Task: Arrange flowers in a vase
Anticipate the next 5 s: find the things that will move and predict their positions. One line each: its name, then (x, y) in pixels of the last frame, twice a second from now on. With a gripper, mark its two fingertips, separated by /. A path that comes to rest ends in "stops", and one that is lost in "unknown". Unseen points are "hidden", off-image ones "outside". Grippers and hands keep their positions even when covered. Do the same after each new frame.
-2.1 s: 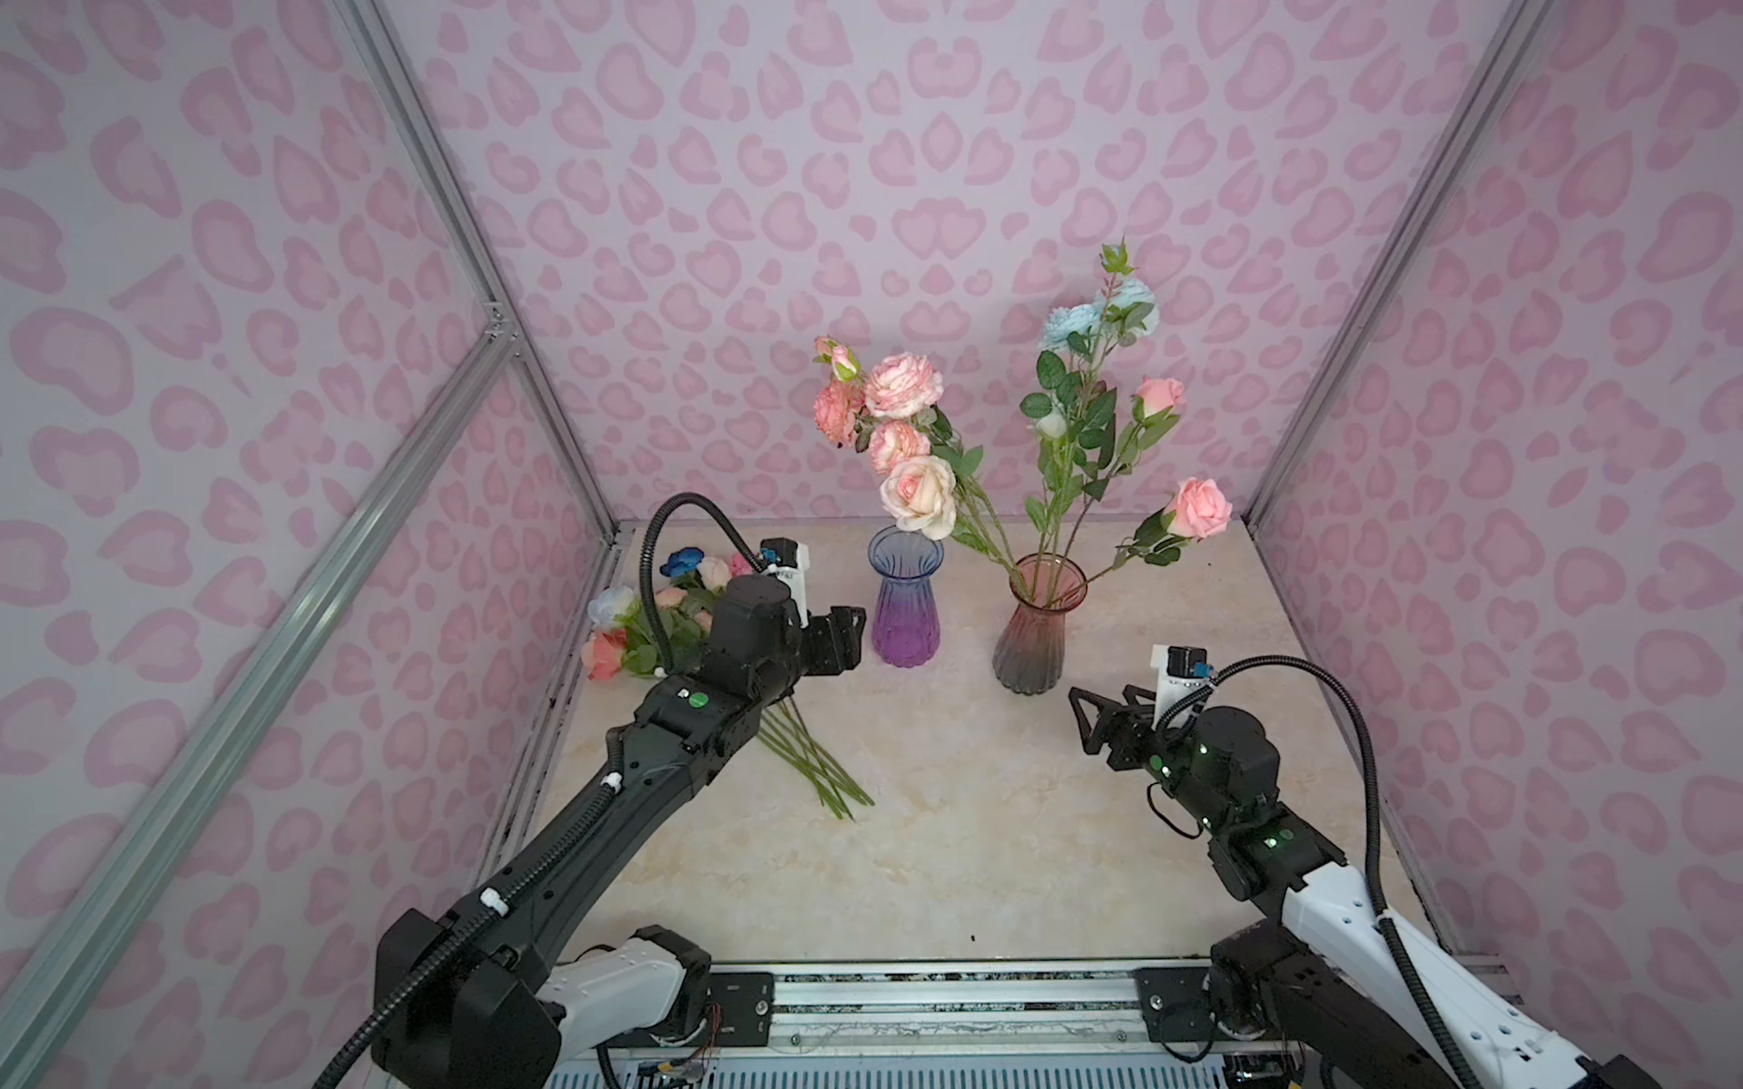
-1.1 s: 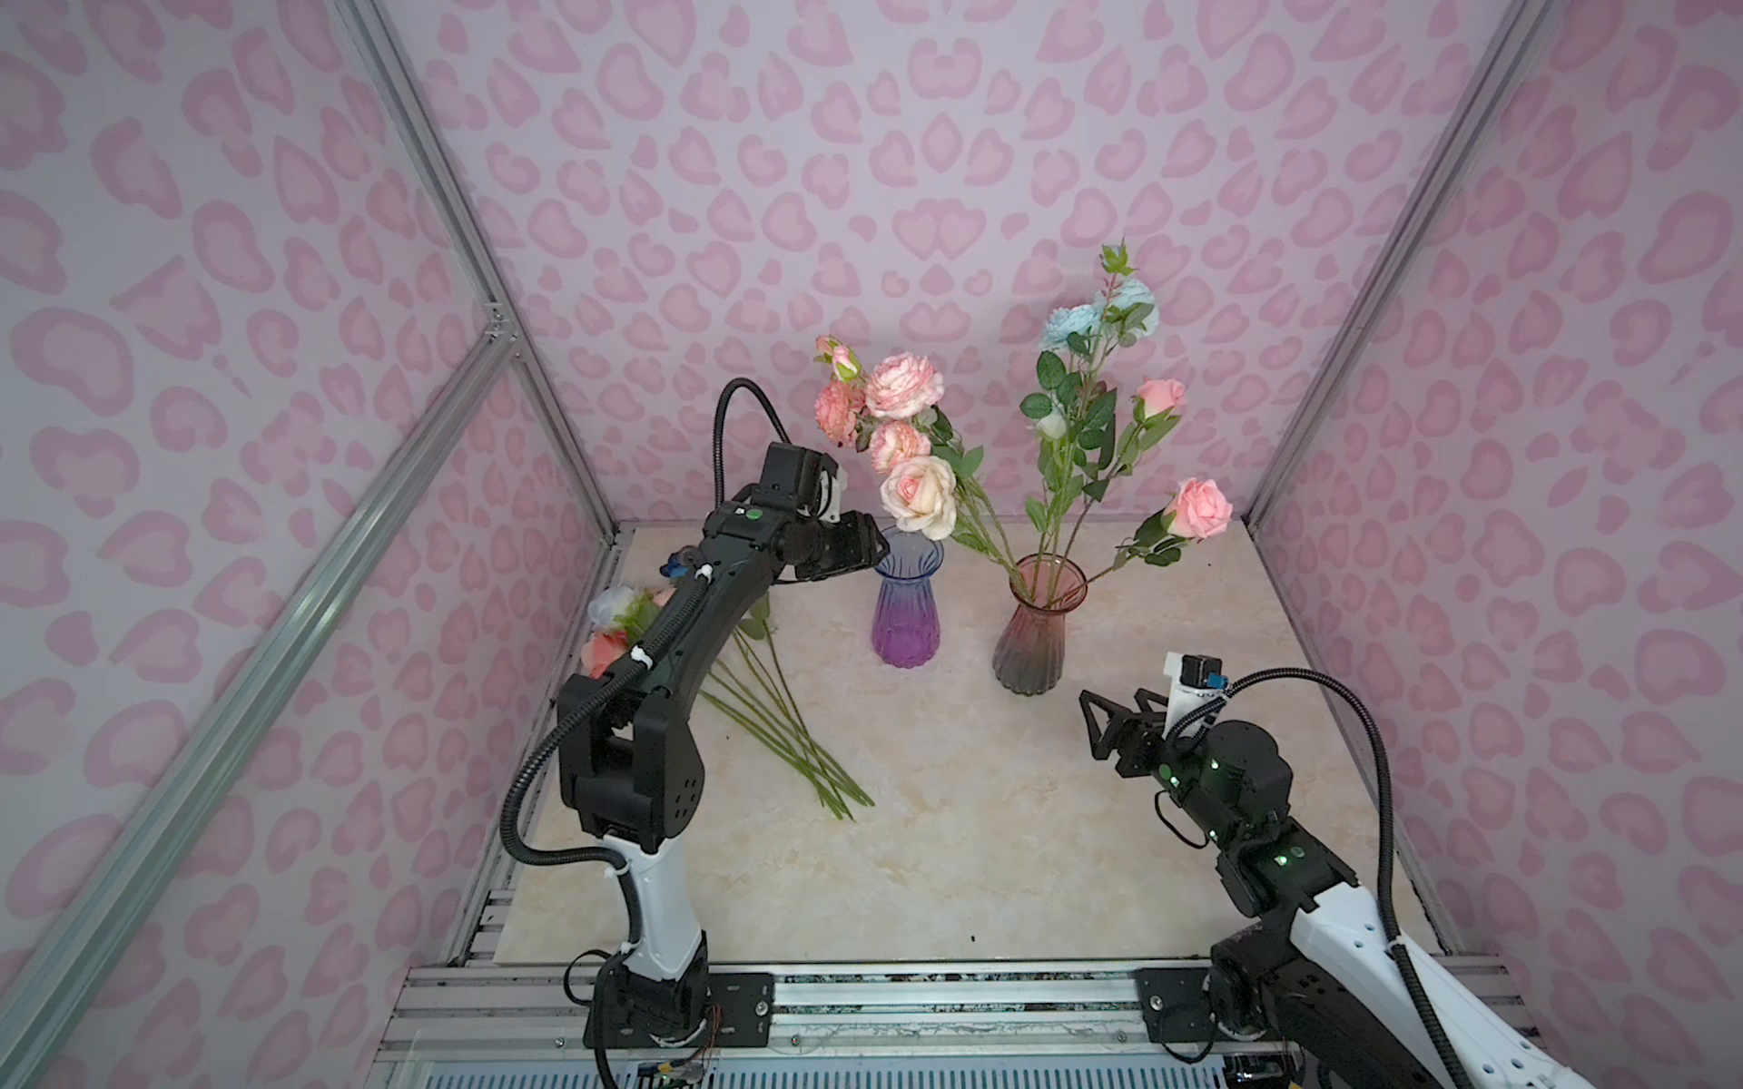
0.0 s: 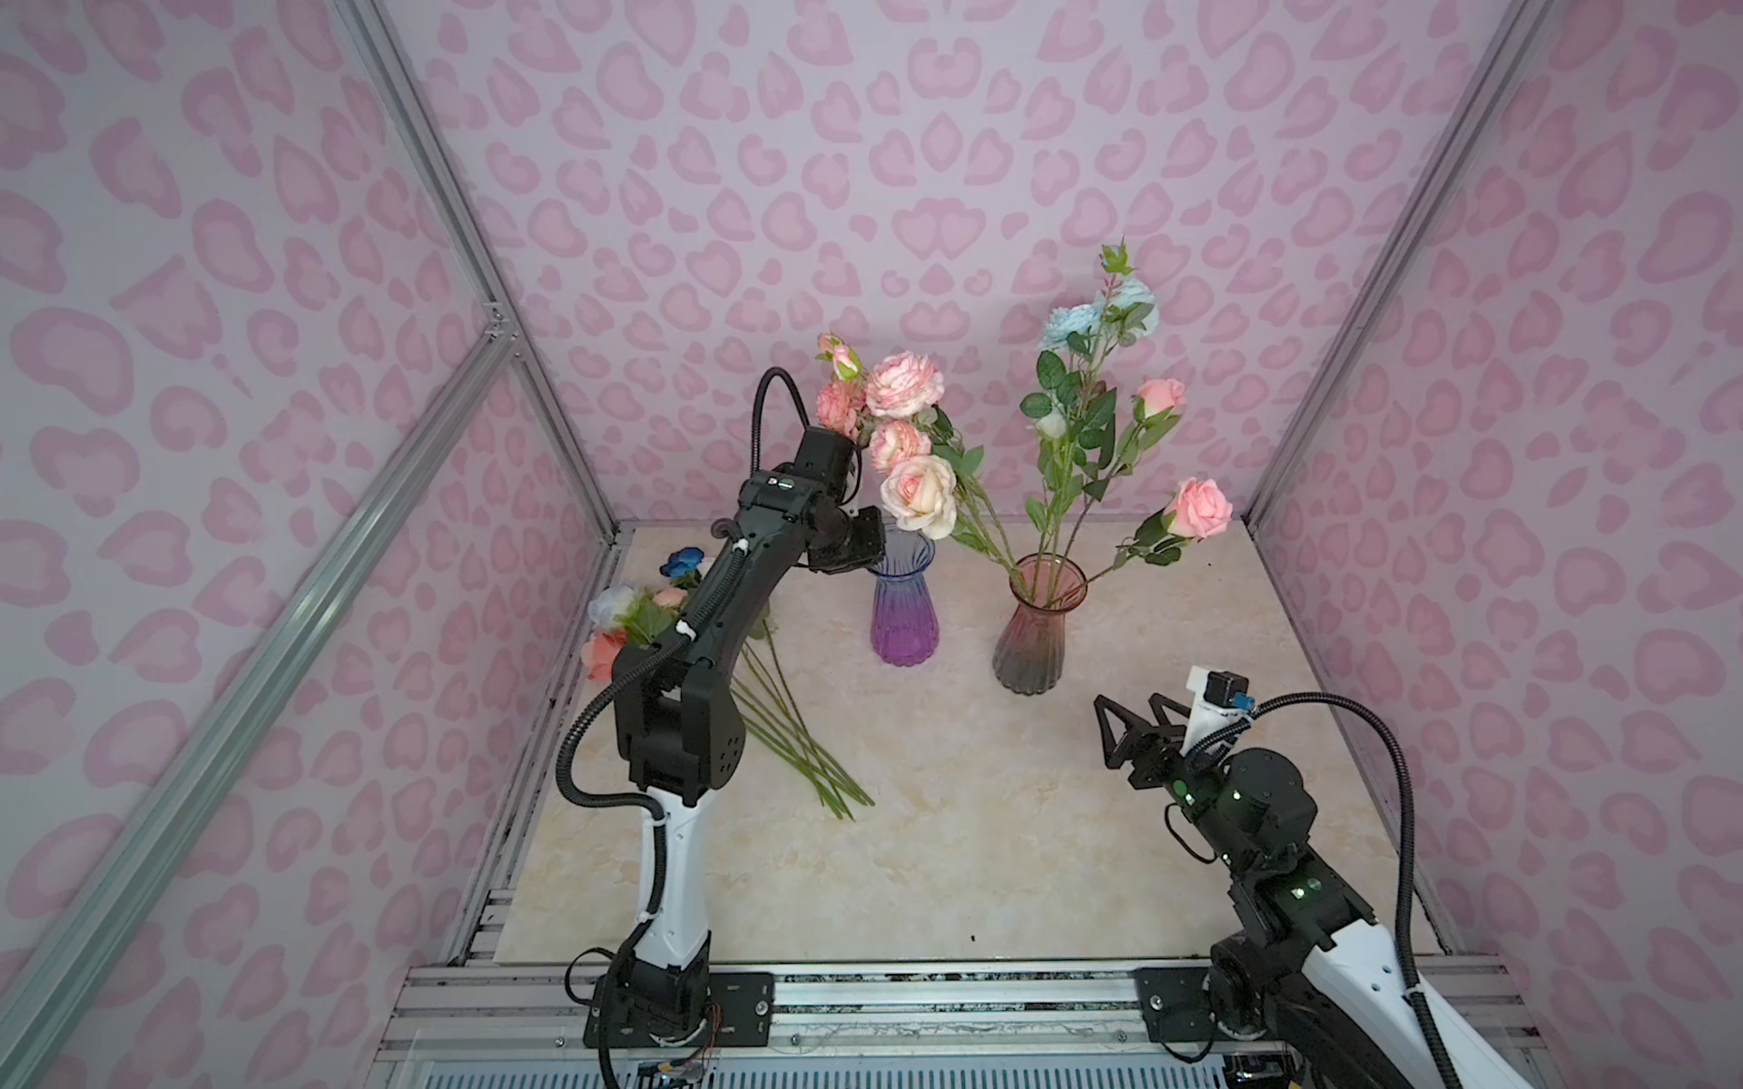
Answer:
purple glass vase: (904, 596) (896, 599) (882, 610) (875, 617) (874, 625) (880, 644) (886, 667) (890, 694) (888, 720) (913, 727) (915, 727)
left gripper: (882, 553)/(869, 558) (880, 555)/(866, 561) (866, 574)/(850, 579) (859, 586)/(843, 591) (856, 592)/(839, 598) (859, 613)/(843, 618) (864, 637)/(848, 643) (866, 664)/(849, 669) (866, 690)/(847, 693) (889, 686)/(872, 689) (893, 663)/(874, 674)
right gripper: (1095, 700)/(1111, 768) (1100, 697)/(1114, 768) (1100, 697)/(1114, 768) (1100, 697)/(1114, 768) (1098, 697)/(1112, 768) (1031, 727)/(1057, 795) (953, 751)/(991, 815) (922, 742)/(964, 802) (931, 758)/(977, 821) stops

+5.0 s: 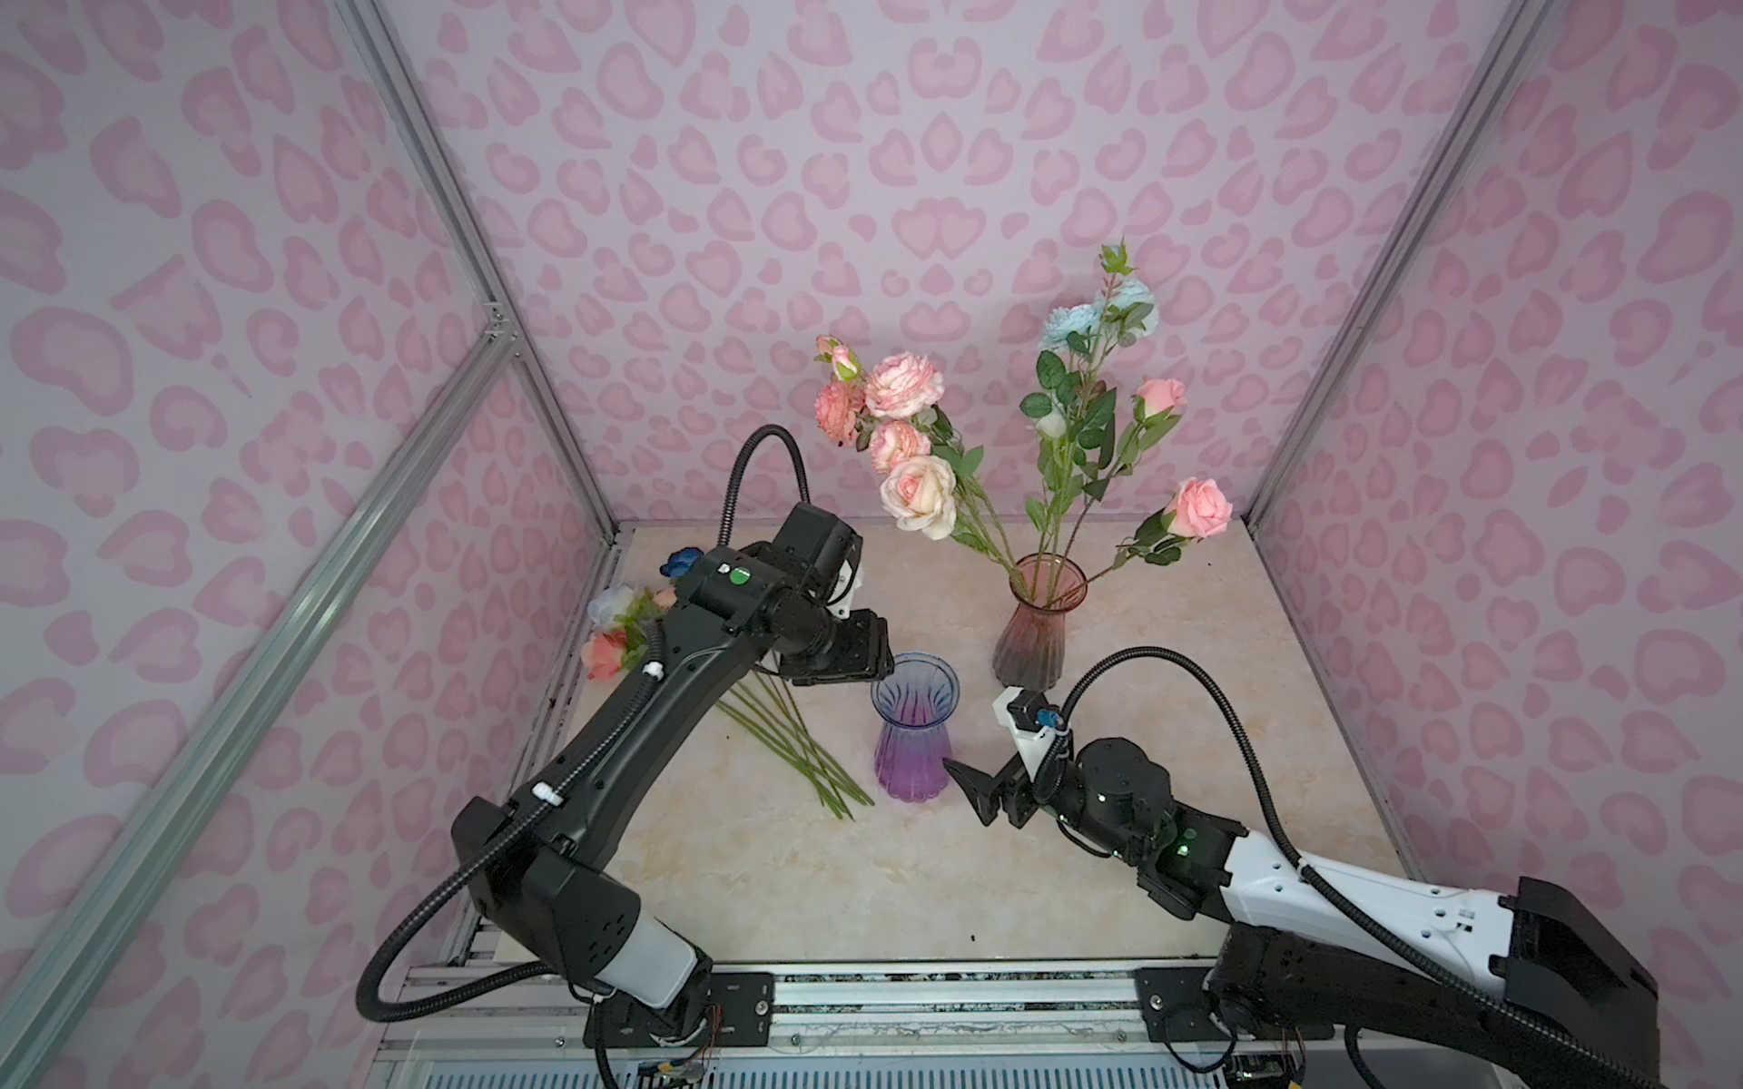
cream rose: (754, 648) (754, 648) (754, 648) (754, 646) (753, 643) (750, 637) (721, 587) (693, 538) (675, 472) (784, 472) (808, 482)
left gripper: (893, 662)/(874, 672) (840, 641)/(815, 655) (787, 621)/(756, 638) (763, 616)/(734, 631) (757, 619)/(736, 630) (750, 619)/(736, 627) (723, 594)/(712, 603) (695, 570)/(687, 578) (699, 503)/(686, 501) (797, 488)/(783, 485) (816, 486)/(803, 484)
right gripper: (942, 762)/(986, 825) (956, 759)/(996, 823) (970, 755)/(1006, 820) (973, 754)/(1009, 819) (970, 752)/(1005, 818) (967, 751)/(1002, 817) (969, 746)/(1005, 813) (972, 741)/(1007, 809) (984, 731)/(1012, 799) (1002, 718)/(1027, 786) (1003, 718)/(1028, 786)

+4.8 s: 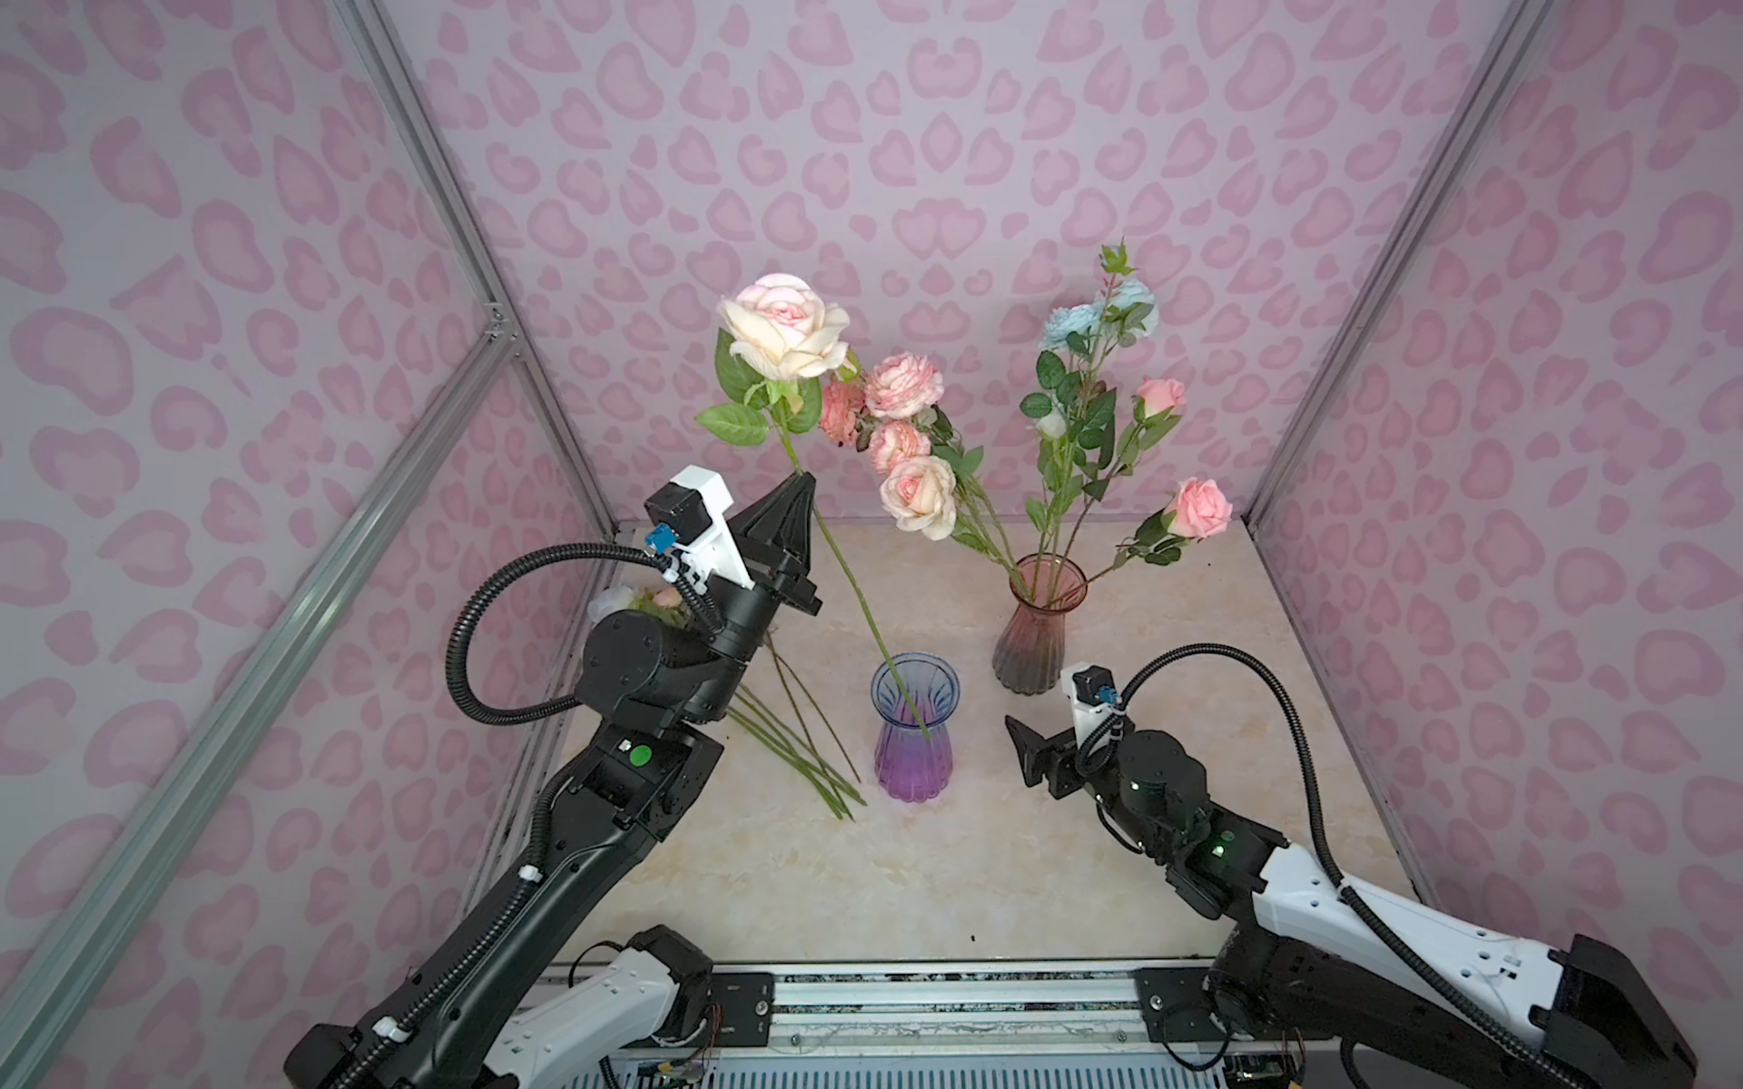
cream rose: (803, 471) (813, 494) (822, 543) (819, 577) stops
pale blue rose: (689, 672) (689, 672) (689, 672) (689, 672) (689, 672) (689, 672) (689, 672) (689, 672) (678, 661) (621, 599) (593, 545)
left gripper: (814, 476)/(801, 474) (818, 498)/(805, 495) (825, 533)/(793, 528) (776, 584)/(729, 580) (734, 637)/(690, 621) (722, 661)/(684, 664) (716, 671)/(682, 698) (711, 678)/(690, 699) (702, 674)/(689, 684) (673, 642)/(662, 647) (659, 612)/(647, 613)

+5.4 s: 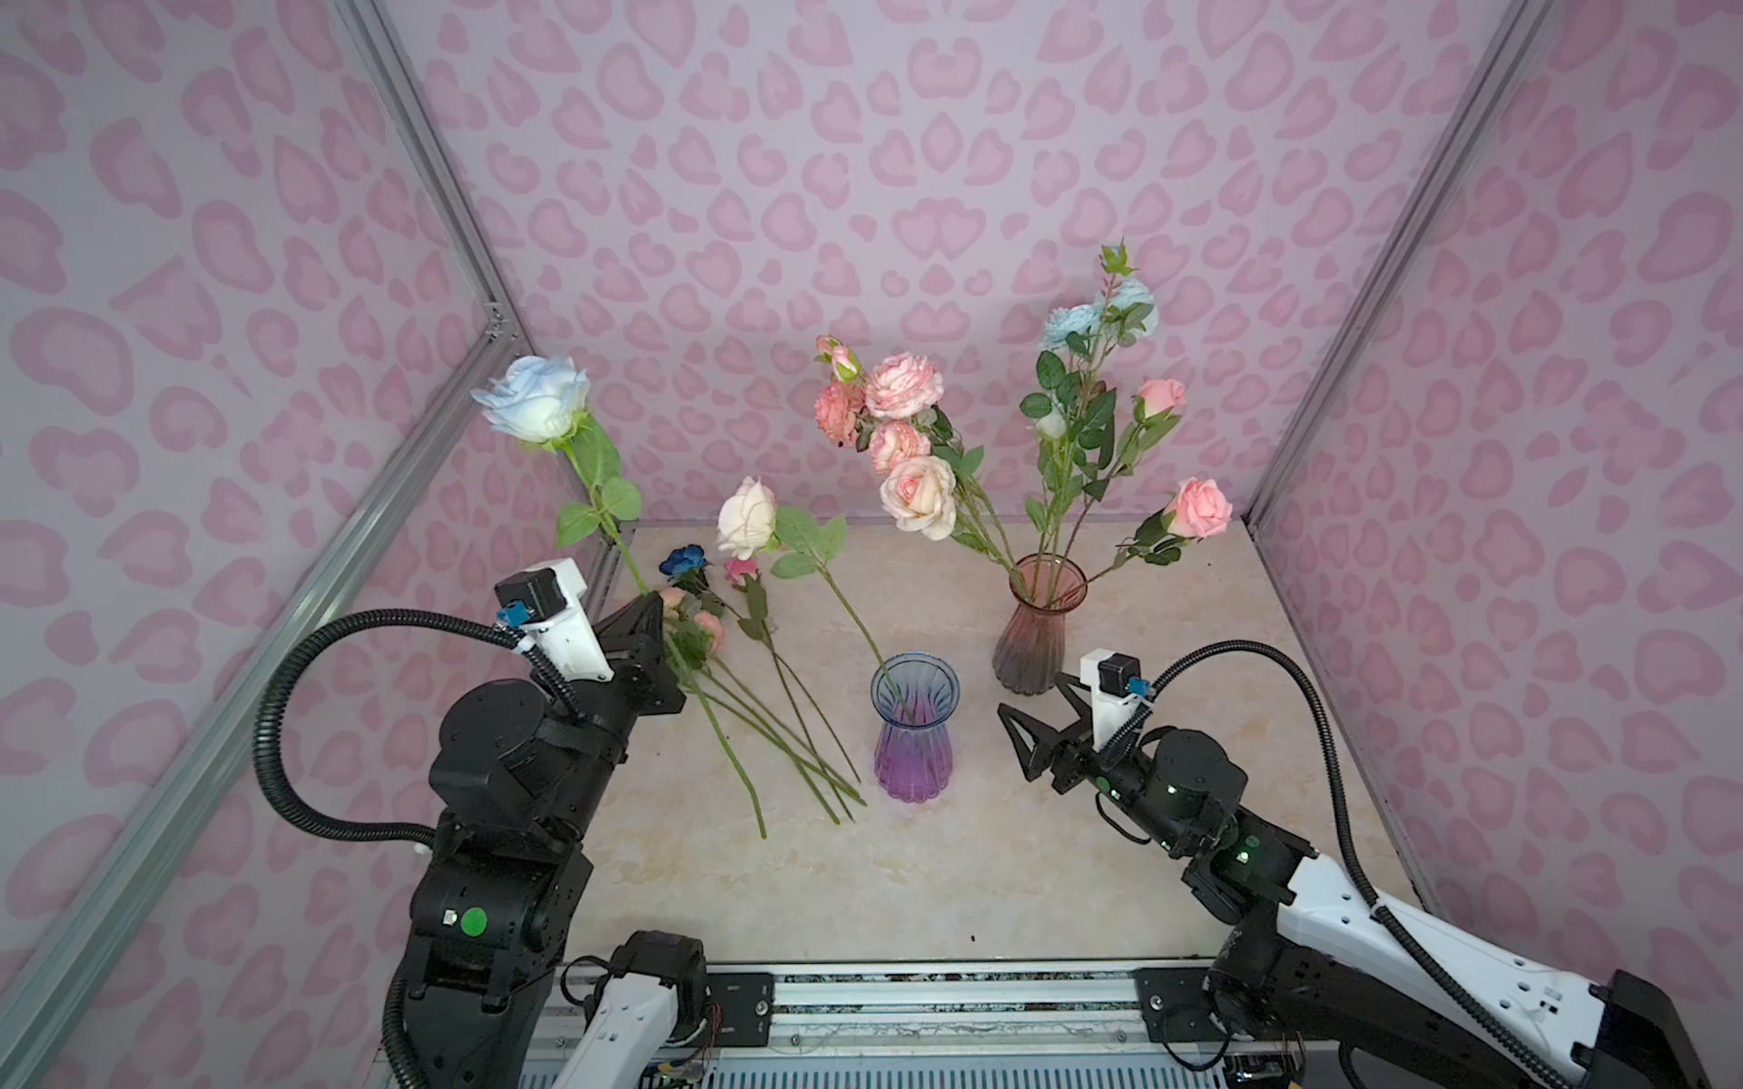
pale blue rose: (599, 520) (686, 424) (784, 421) (889, 521) (962, 589) (980, 578) stops
left gripper: (662, 596)/(648, 596) (758, 520)/(744, 516) (842, 506)/(829, 502) (908, 564)/(892, 559) (923, 615)/(886, 603) (812, 641)/(770, 636) (746, 655)/(702, 661) (746, 653)/(706, 674) (746, 651)/(711, 686) (748, 657)/(717, 686) (738, 667)/(724, 678)

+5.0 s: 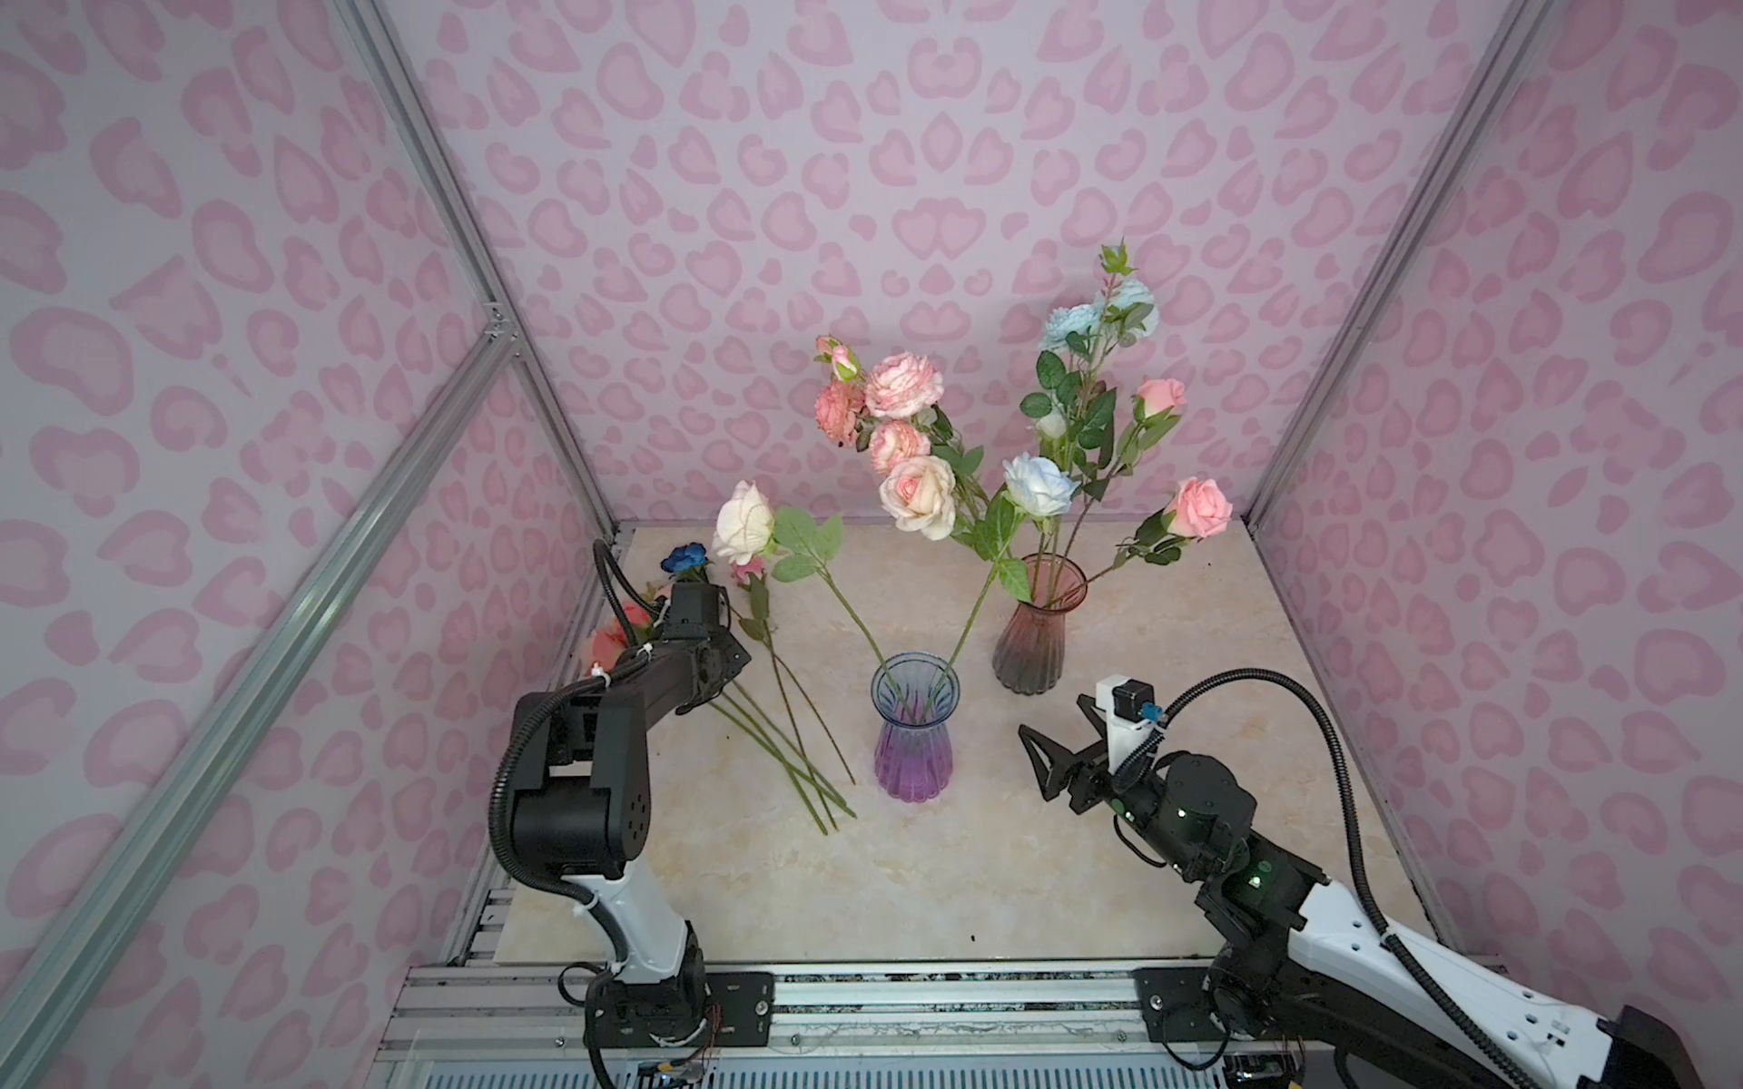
pink multi-bloom flower stem: (716, 670) (713, 660) (687, 583) (575, 509) (708, 430) (907, 433) (984, 535) (1006, 605) stops
left gripper: (738, 667)/(724, 678) (736, 659)/(722, 670) (715, 602)/(702, 610) (618, 561)/(605, 564) (765, 512)/(752, 506) (920, 515)/(907, 509) (961, 582)/(945, 575) (862, 603)/(821, 592) (783, 600)/(740, 605) (764, 588)/(726, 610) (751, 593)/(719, 620)

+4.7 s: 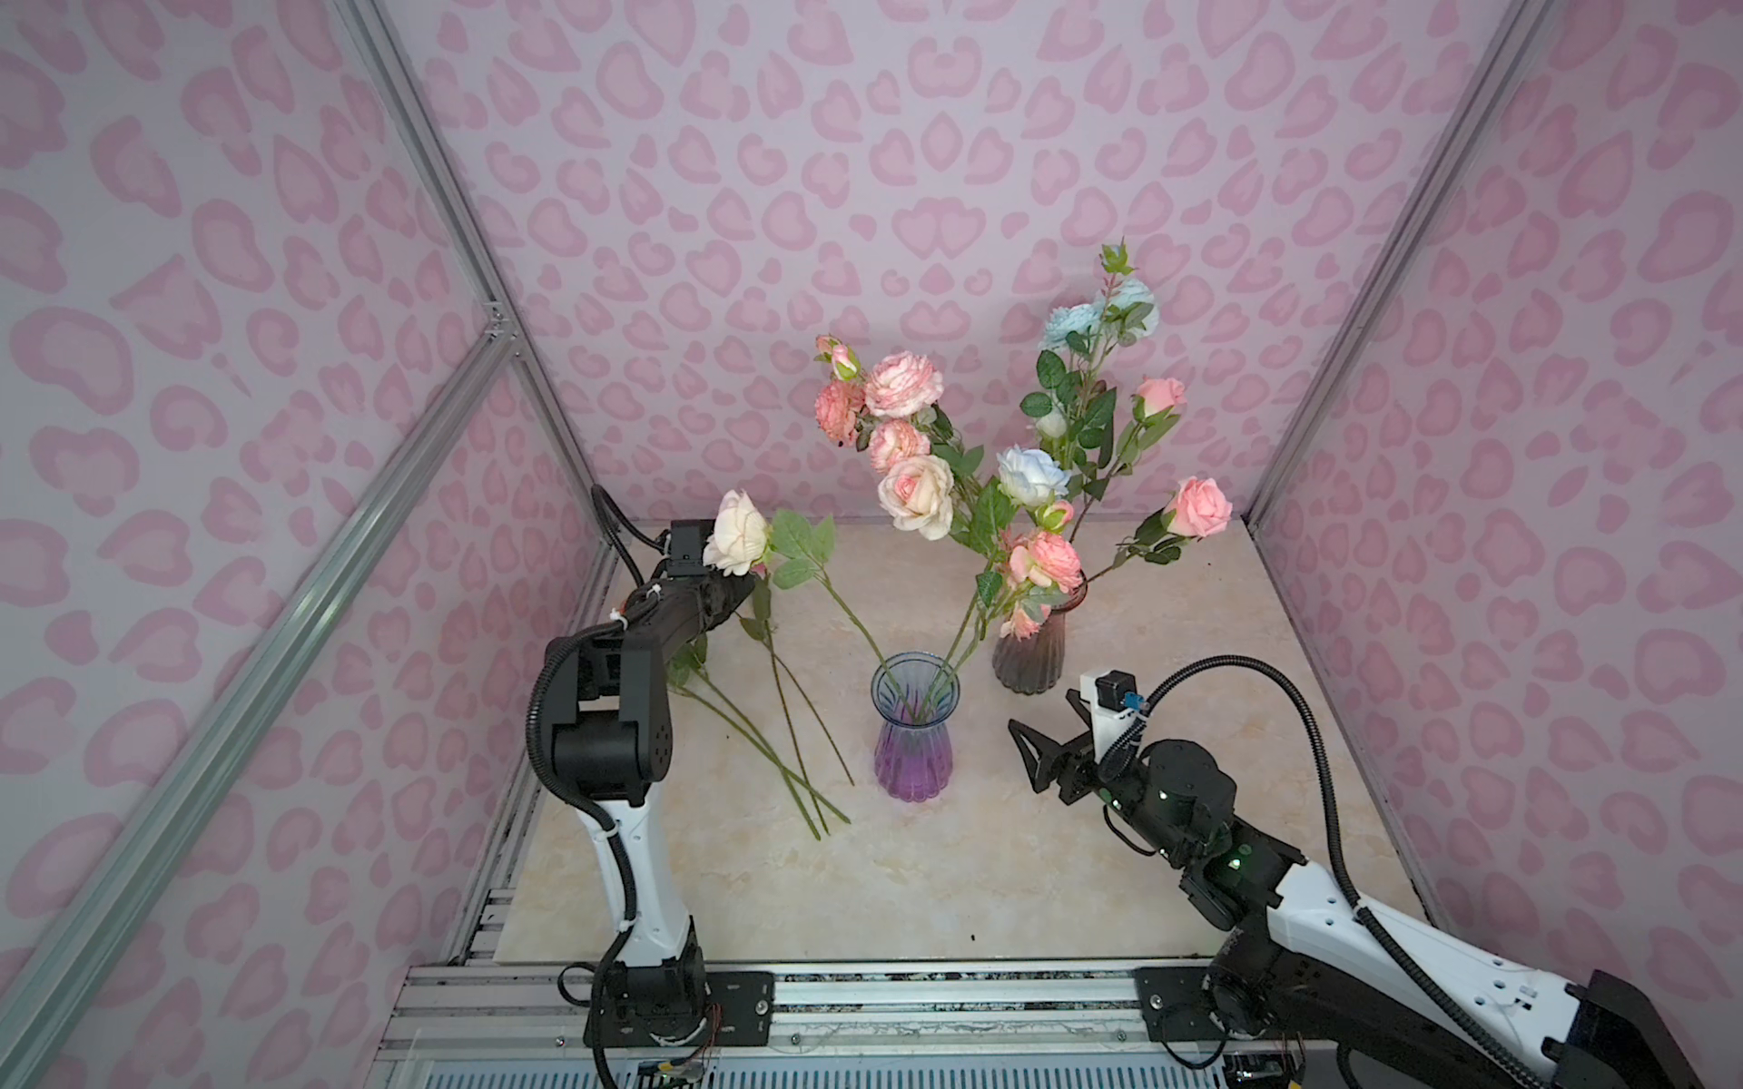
dark blue rose: (746, 632) (746, 632) (741, 632) (730, 615) (693, 572) (627, 510) (644, 434) (768, 405) (856, 425) (880, 480) (872, 533)
left gripper: (754, 583)/(719, 613) (749, 601)/(719, 625) (742, 598)/(722, 614) (728, 583)/(716, 592) (697, 551)/(686, 557) (649, 512)/(636, 512) (682, 461)/(669, 455) (803, 446)/(789, 437) (879, 452)/(867, 446) (911, 507)/(883, 495) (922, 575)/(875, 555)

